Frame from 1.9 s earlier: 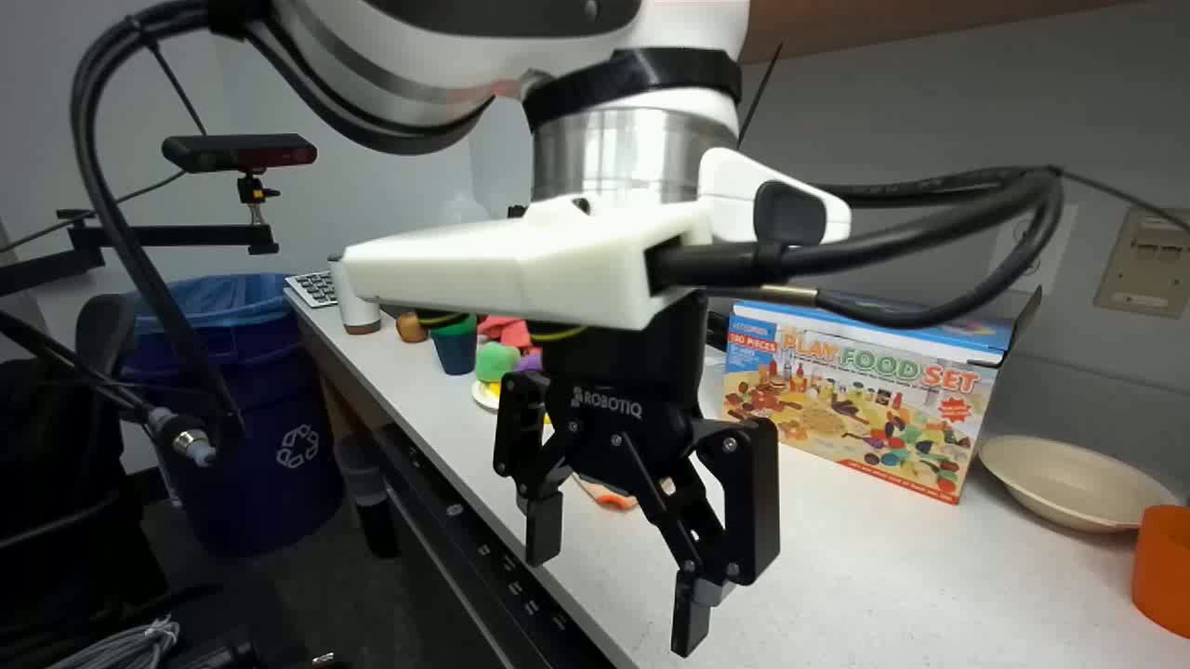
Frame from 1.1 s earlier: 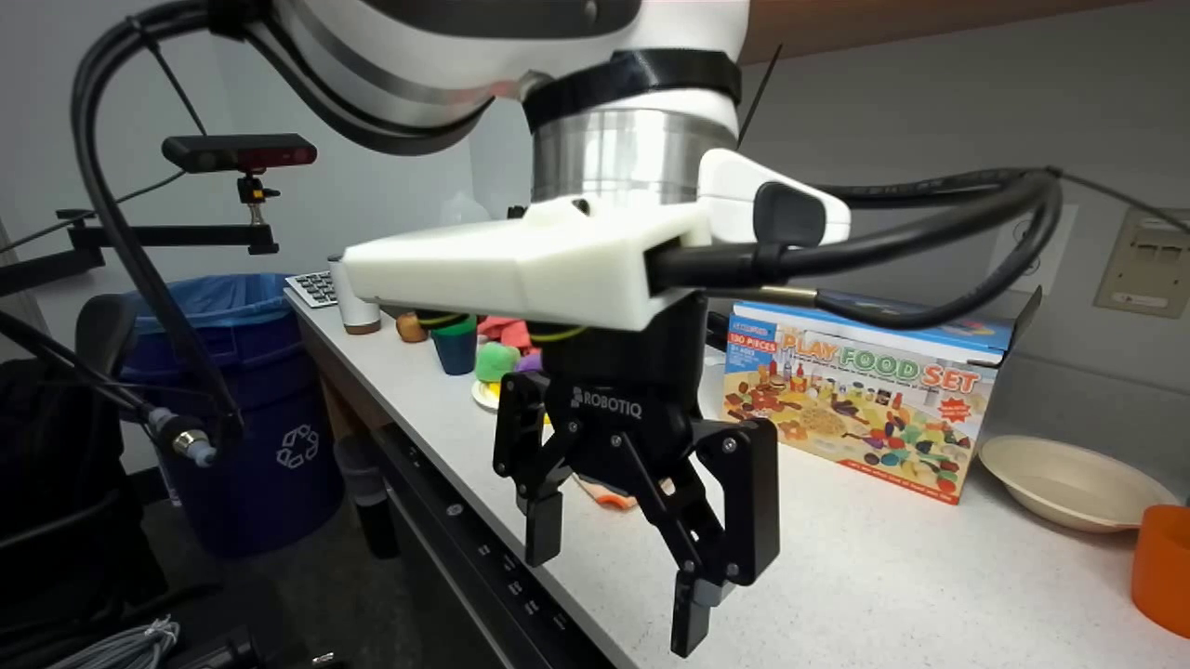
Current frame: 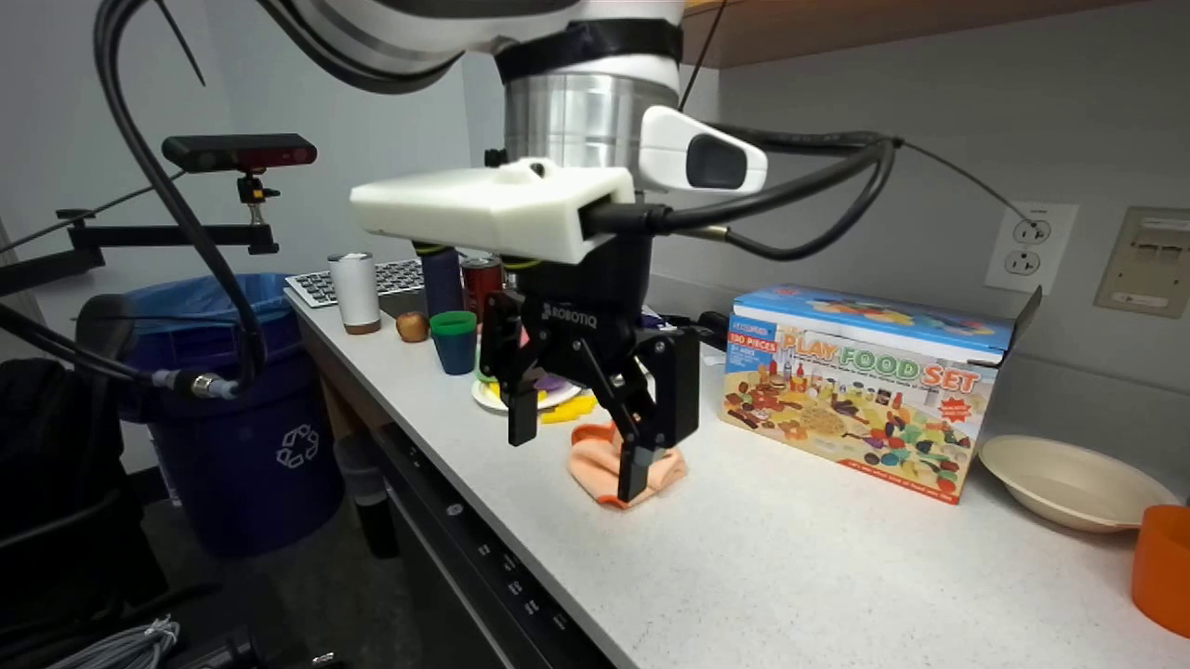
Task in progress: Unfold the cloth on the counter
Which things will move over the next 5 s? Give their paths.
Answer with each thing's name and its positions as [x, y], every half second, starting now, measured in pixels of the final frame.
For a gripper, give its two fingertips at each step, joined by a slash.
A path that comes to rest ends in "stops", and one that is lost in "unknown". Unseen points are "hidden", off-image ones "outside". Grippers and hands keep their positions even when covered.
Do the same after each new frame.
orange cloth: [627, 459] [627, 459] [627, 459] [627, 459] [627, 459] [627, 459] [626, 459] [625, 459] [649, 447] [778, 398] [776, 302]
gripper: [632, 495]/[529, 446] [620, 402]/[534, 368] [620, 377]/[540, 348] [620, 386]/[541, 358] [635, 381]/[562, 363] [656, 413]/[587, 394] [659, 448]/[607, 430] [663, 441]/[650, 436] [690, 409]/[688, 408] [800, 282]/[798, 282] [817, 46]/[814, 47]

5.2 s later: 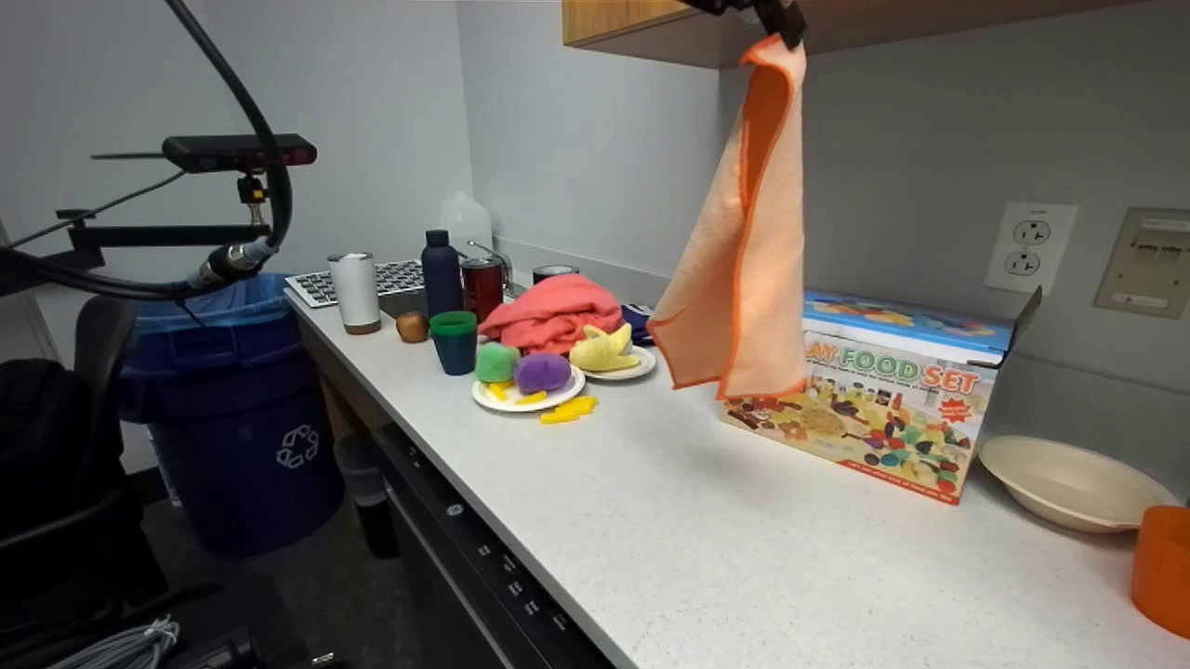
orange cloth: [742, 256] [719, 361] [681, 394] [641, 422] [657, 441] [684, 449] [679, 464] [674, 475] stops
gripper: [799, 38]/[796, 39] [710, 150]/[708, 151] [645, 143]/[642, 144] [620, 166]/[617, 167] [679, 264]/[677, 265] [685, 289]/[684, 290] [683, 311]/[677, 314] [699, 314]/[653, 335] [669, 352]/[598, 364] [675, 410]/[602, 418] [702, 459]/[627, 471]

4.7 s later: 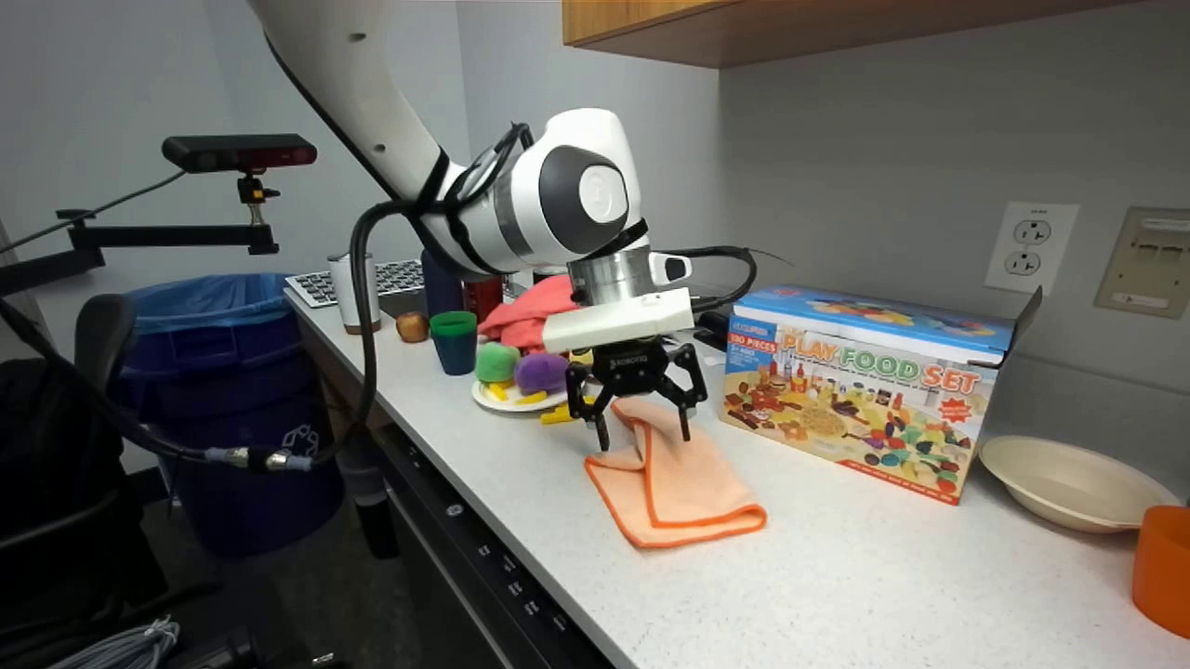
orange cloth: [673, 478] [673, 478] [675, 481] [688, 499] [662, 535] [660, 549] [669, 556] [692, 557] [707, 554] [723, 551] [739, 552]
gripper: [684, 436]/[609, 446] [712, 472]/[643, 483] [711, 477]/[685, 482] [708, 496]/[706, 497] [663, 526]/[661, 526] [723, 515]/[721, 515] [747, 572]/[745, 573] [779, 572]/[777, 572] [806, 540]/[805, 540] [856, 513]/[835, 520] [923, 445]/[860, 487]

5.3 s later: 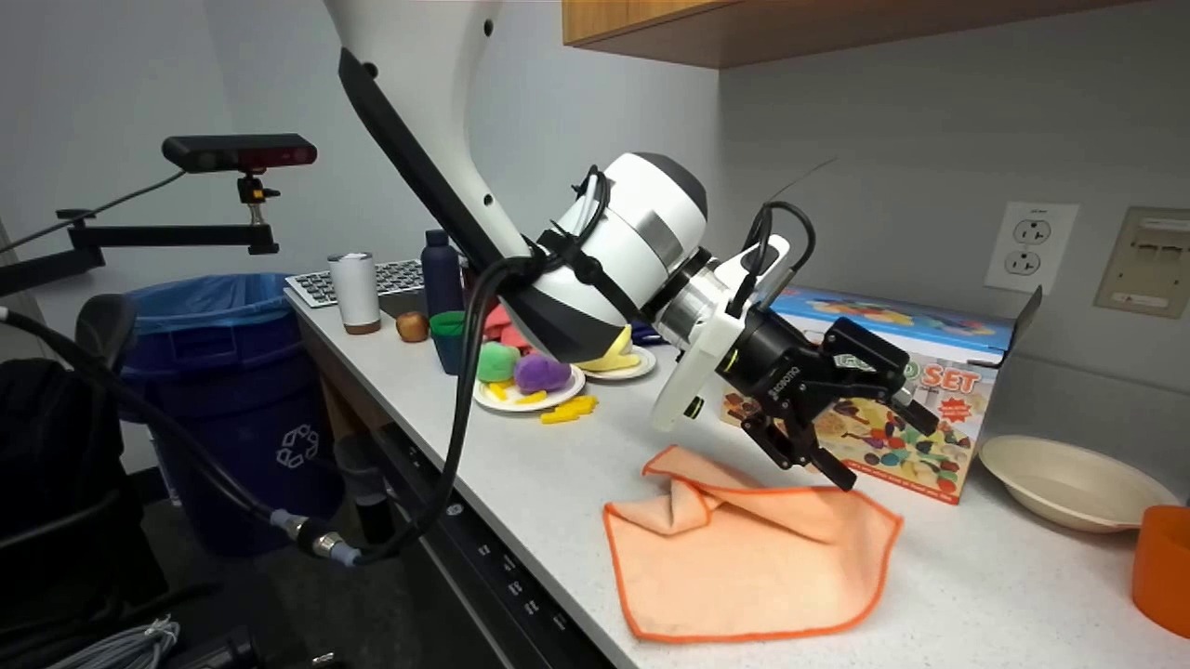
gripper: [928, 428]/[854, 480] [858, 466]/[779, 486] [780, 446]/[697, 449] [730, 398]/[649, 405] [686, 417]/[612, 422] [697, 453]/[626, 459] [744, 444]/[674, 454] [798, 444]/[726, 467] [830, 365]/[775, 417] [829, 368]/[783, 416] [805, 428]/[736, 462]

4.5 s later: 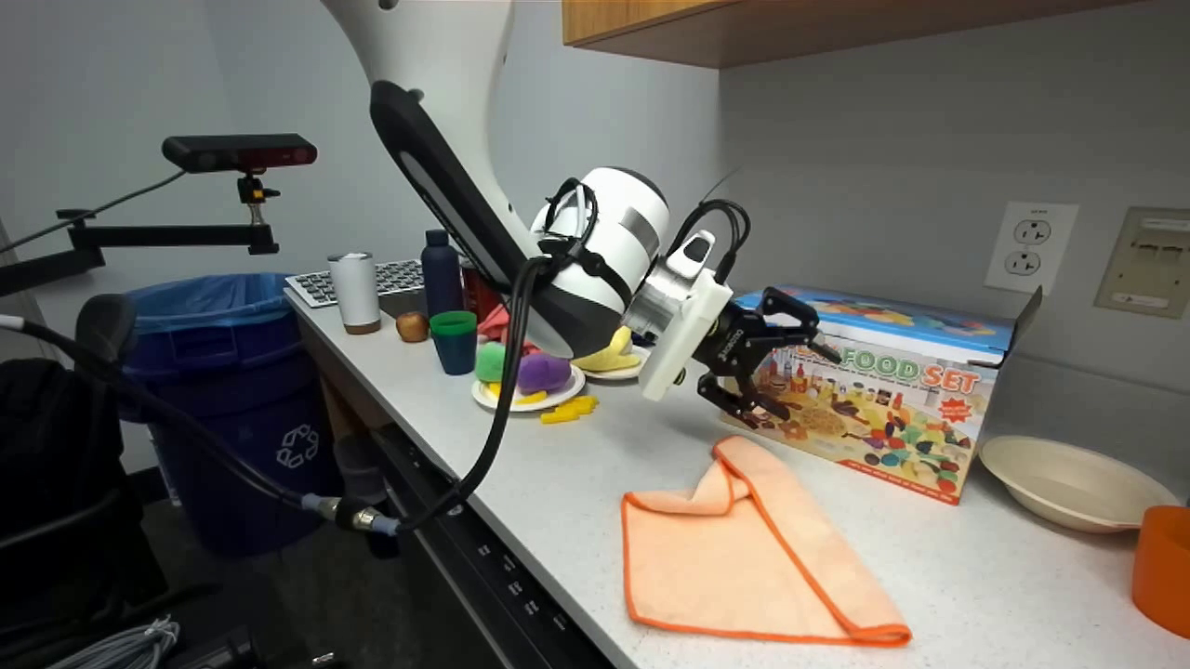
orange cloth: [751, 556] [737, 556] [723, 556] [712, 555] [702, 554] [694, 554] [727, 561] [746, 566] stops
gripper: [832, 361]/[785, 412] [807, 424]/[739, 459] [745, 476]/[667, 491] [658, 446]/[581, 436] [639, 436]/[556, 405] [616, 494]/[537, 459] [675, 517]/[595, 496] [708, 526]/[623, 504] [705, 532]/[631, 512] [672, 543]/[648, 536] [689, 538]/[664, 532]

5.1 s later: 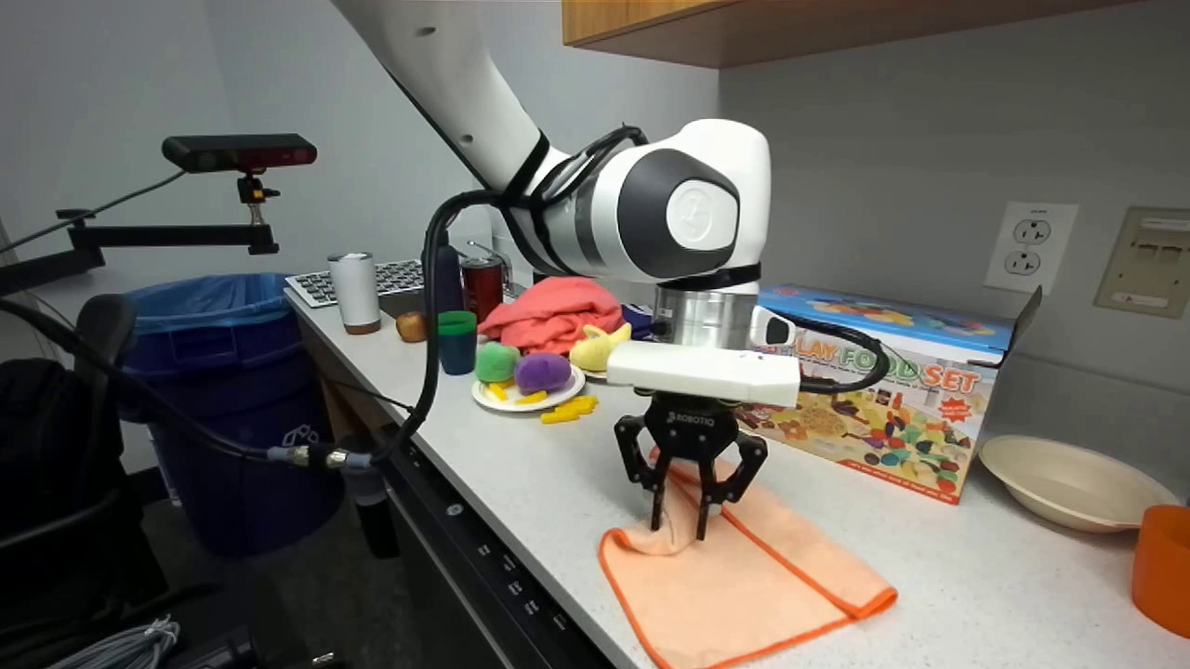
orange cloth: [734, 571] [734, 571] [735, 570] [739, 566] [722, 564] [671, 566] [647, 567] [647, 567] [647, 567] [651, 567] [704, 565]
gripper: [699, 536]/[660, 528] [723, 529]/[639, 508] [695, 525]/[654, 511] [690, 508]/[687, 507] [698, 453]/[694, 453] [607, 443]/[587, 439] [597, 439]/[527, 418] [650, 450]/[568, 429] [654, 511]/[575, 484] [654, 540]/[580, 507] [706, 528]/[632, 500]

